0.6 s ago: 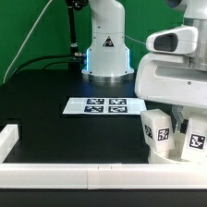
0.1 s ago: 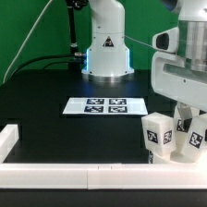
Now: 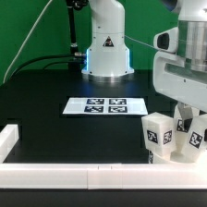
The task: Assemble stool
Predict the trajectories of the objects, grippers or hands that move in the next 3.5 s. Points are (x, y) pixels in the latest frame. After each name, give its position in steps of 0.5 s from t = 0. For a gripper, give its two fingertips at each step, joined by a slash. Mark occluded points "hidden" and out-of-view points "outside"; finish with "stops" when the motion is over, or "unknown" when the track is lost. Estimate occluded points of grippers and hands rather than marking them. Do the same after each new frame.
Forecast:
white round stool seat: (180, 156) (179, 153) (179, 151) (178, 150) (176, 152) (174, 155) stops
white tagged stool leg: (198, 140) (200, 143) (202, 146) (202, 144) (200, 140) (198, 138) stops
white tagged stool leg: (159, 136) (166, 132) (171, 128) (172, 127) (170, 133) (167, 139) stops
white tagged stool leg: (185, 124) (188, 121) (191, 118) (190, 118) (178, 118) (167, 119) stops
gripper: (192, 131)/outside (198, 131)/(204, 140) outside outside/(205, 138) outside outside/(205, 133) outside outside

